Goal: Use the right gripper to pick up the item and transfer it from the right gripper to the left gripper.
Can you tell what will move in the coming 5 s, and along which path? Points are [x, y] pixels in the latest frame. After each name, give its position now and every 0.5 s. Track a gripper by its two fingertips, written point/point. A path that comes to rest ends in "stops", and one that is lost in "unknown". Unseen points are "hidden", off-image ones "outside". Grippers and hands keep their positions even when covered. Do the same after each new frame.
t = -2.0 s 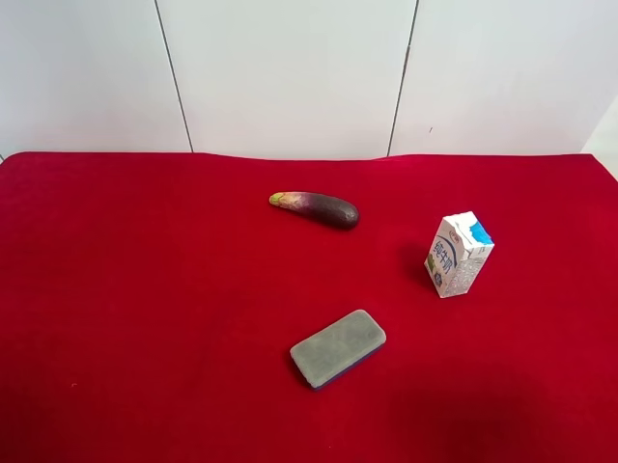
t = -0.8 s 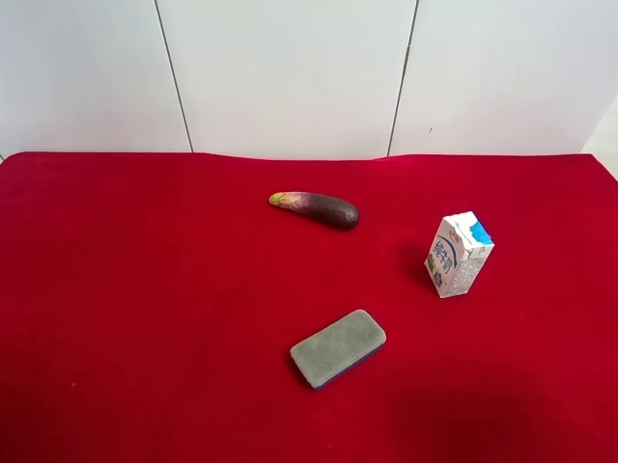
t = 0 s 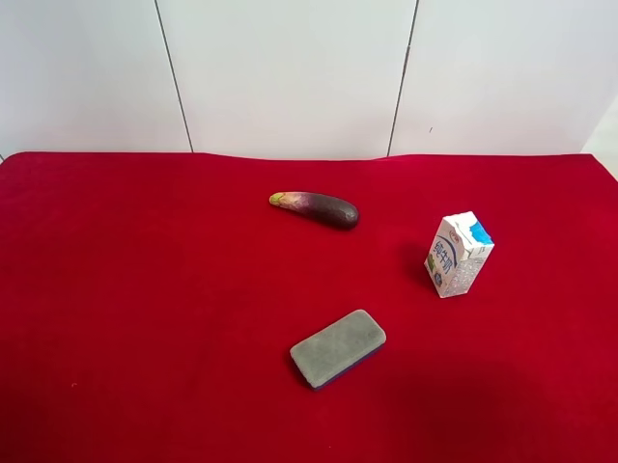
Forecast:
white and blue milk carton: [459, 255] [459, 255] [459, 255] [459, 255] [459, 255] [459, 255] [461, 256] [469, 218] [420, 191] [333, 203] [276, 213]
right gripper: outside [610, 191]/[616, 183] [510, 198]/[606, 186] [455, 243]/[534, 229] [438, 251]/[508, 237] [449, 251]/[491, 238] [454, 251]/[483, 239] [464, 212]/[496, 201] [417, 182]/[451, 172] [330, 193]/[367, 181] [274, 204]/[310, 190]

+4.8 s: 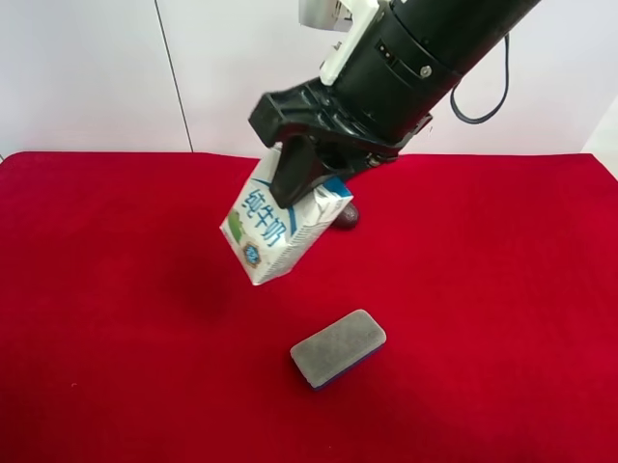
white and blue milk carton: [285, 215] [256, 210] [234, 200] [220, 184] [207, 170] [206, 169] [206, 175] [207, 186] stops
left gripper: outside outside [118, 327]/[81, 214] [175, 291]/[133, 179] [227, 260]/[179, 148] [232, 244]/[191, 156] [227, 229]/[197, 174] [225, 241]/[197, 184] stops
right gripper: [283, 206]/[319, 192] [255, 200]/[292, 185] [233, 189]/[271, 176] [219, 173]/[258, 164] [206, 159]/[247, 152] [206, 158]/[246, 152] [203, 154]/[254, 152] [194, 144]/[272, 152] [194, 195]/[291, 190] [242, 218]/[350, 201] [383, 216]/[476, 195]

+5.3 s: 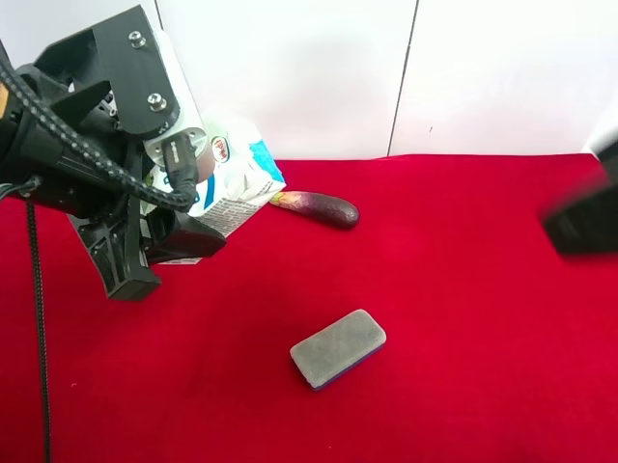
white and blue milk carton: [206, 186] [206, 186] [206, 186] [204, 189] [201, 199] [168, 216] [136, 234] [112, 251] [119, 264] [126, 278] [127, 279]
left gripper: [225, 242]/[196, 184] [225, 242]/[196, 184] [225, 242]/[196, 184] [222, 245]/[193, 185] [213, 253]/[187, 189] [183, 261]/[154, 209] [153, 269]/[120, 229] [129, 274]/[88, 244] [124, 262]/[65, 237] [120, 250]/[41, 231] [66, 231]/[0, 210]

